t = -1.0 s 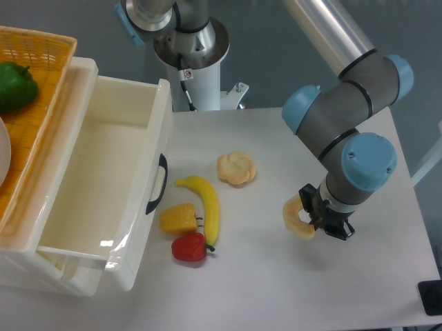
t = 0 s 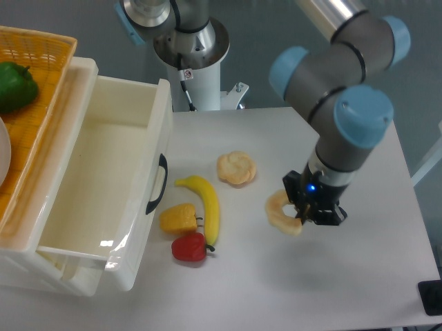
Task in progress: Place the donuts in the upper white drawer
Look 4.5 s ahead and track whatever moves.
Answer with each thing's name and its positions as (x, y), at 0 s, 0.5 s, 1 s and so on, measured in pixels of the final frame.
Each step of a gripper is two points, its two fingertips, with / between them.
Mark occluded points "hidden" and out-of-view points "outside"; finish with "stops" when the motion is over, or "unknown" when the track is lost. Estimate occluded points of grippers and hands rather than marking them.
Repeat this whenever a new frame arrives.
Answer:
golden ring donut: (285, 213) (223, 195) (161, 182) (115, 177) (93, 185) (80, 192) stops
gripper: (304, 221)/(304, 221) (244, 200)/(244, 200) (177, 189)/(177, 189) (127, 182)/(124, 179) (123, 194)/(92, 160) (130, 195)/(98, 161) (205, 204)/(165, 176) (267, 233)/(226, 209) (292, 243)/(253, 223) (317, 236)/(286, 210)

